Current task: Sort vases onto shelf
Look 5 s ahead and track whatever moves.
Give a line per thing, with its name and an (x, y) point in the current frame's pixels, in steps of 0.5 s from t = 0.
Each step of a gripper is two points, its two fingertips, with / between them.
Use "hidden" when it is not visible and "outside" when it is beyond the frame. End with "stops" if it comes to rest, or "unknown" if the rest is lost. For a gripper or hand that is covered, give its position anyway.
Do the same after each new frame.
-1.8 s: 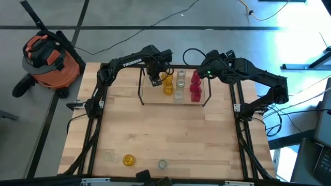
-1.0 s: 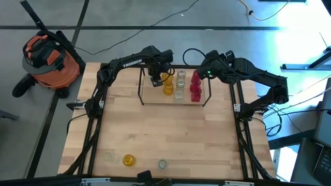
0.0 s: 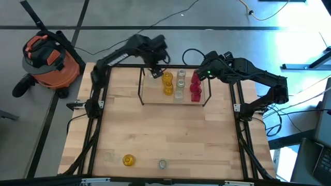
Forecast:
robot's left gripper: (155, 67)/(158, 72) (138, 85)/(139, 90) (105, 128)/(107, 133) (111, 144)/(112, 150) (106, 149)/(107, 155) (105, 151)/(107, 156) (111, 132)/(111, 132) (133, 102)/(134, 103) (148, 83)/(148, 84) stops
robot's right gripper: (204, 63)/(211, 59) (203, 63)/(210, 58) (195, 62)/(202, 57) (191, 68)/(196, 61) (190, 68)/(195, 61) (190, 68)/(195, 62) (189, 68)/(195, 61) (193, 71)/(198, 64) (198, 73)/(203, 67) stops

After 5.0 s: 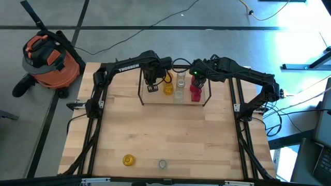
robot's left gripper: (149, 82)/(149, 83) (152, 82)/(152, 83) (151, 81)/(152, 83) (151, 80)/(152, 83) (152, 76)/(153, 80) (151, 76)/(152, 79) (150, 76)/(151, 79) (151, 75)/(152, 78) (157, 70)/(159, 73) (145, 112)/(144, 115) (134, 139)/(134, 142)

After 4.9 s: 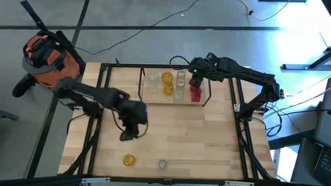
yellow glass vase: (129, 160) (129, 160) (129, 161) (131, 163) (133, 158) (135, 147) (142, 127) (163, 104) (161, 104) (164, 100) (167, 98)
robot's left gripper: (138, 137)/(137, 141) (131, 152)/(131, 156) (127, 153)/(127, 157) (128, 155)/(128, 158) (129, 159)/(129, 159) (132, 151)/(132, 152) (141, 126)/(141, 127) (159, 104)/(159, 104) (160, 100)/(160, 100) (163, 97)/(163, 97) (167, 97)/(167, 97)
robot's right gripper: (195, 72)/(200, 66) (196, 74)/(200, 68) (194, 73)/(197, 67) (193, 74)/(198, 67) (193, 74)/(198, 67) (194, 74)/(198, 67) (197, 76)/(201, 69) (202, 74)/(206, 67) stops

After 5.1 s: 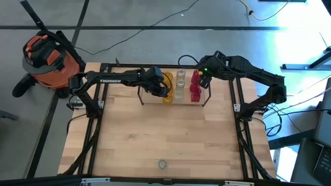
robot's left gripper: (167, 96)/(167, 96) (166, 94)/(167, 94) (167, 94)/(168, 94) (165, 94)/(168, 94) (167, 102)/(170, 102) (172, 105)/(173, 105) (170, 100)/(170, 100) (169, 96)/(169, 96) (168, 91)/(168, 91) (159, 89)/(159, 89) (152, 133)/(152, 133)
robot's right gripper: (202, 72)/(206, 65) (202, 72)/(206, 65) (202, 72)/(206, 65) (202, 72)/(206, 65) (204, 69)/(208, 62) (204, 70)/(208, 63) (204, 70)/(208, 63) (204, 70)/(208, 63) (204, 70)/(208, 63) (202, 73)/(206, 66) (198, 96)/(196, 90)

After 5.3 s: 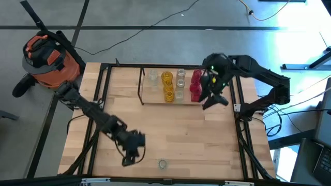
round clear glass vase: (162, 164) (162, 164) (162, 164) (162, 164) (162, 164) (162, 164) (162, 164) (162, 163) (162, 161) (155, 139) (151, 112)
robot's left gripper: (140, 155)/(140, 155) (135, 175)/(135, 175) (132, 161)/(132, 161) (140, 149)/(140, 149) (144, 144)/(144, 144) (146, 159)/(146, 159) (159, 167)/(159, 167) (165, 164)/(165, 164) (166, 162)/(166, 162) (162, 164)/(162, 164) (143, 148)/(143, 148)
robot's right gripper: (202, 107)/(199, 102) (193, 143)/(191, 137) (181, 145)/(181, 141) (170, 152)/(171, 145) (169, 157)/(169, 150) (166, 164)/(166, 157) (167, 166)/(166, 160) (164, 164)/(164, 158) (161, 157)/(162, 152) (151, 138)/(153, 134) (148, 110)/(150, 107)

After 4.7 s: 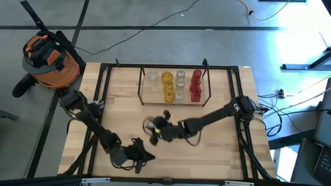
round clear glass vase: (151, 125) (152, 104) (152, 98) hidden hidden (152, 96) stops
robot's left gripper: (156, 158)/(156, 158) (136, 143)/(136, 143) (134, 137)/(134, 137) (133, 136)/(133, 136) (133, 136)/(133, 136) (133, 136)/(133, 136) (133, 133)/(133, 133) (132, 126)/(132, 126) (129, 92)/(129, 92) (121, 80)/(121, 80) (126, 92)/(126, 92)
robot's right gripper: (146, 126)/(149, 123) (148, 103)/(151, 101) (148, 94)/(151, 92) (148, 92)/(151, 91) (148, 92)/(153, 90) (145, 88)/(150, 85) (144, 78)/(148, 72) (178, 79)/(181, 77) (226, 76)/(226, 76) (232, 78)/(232, 78) (212, 96)/(212, 96)

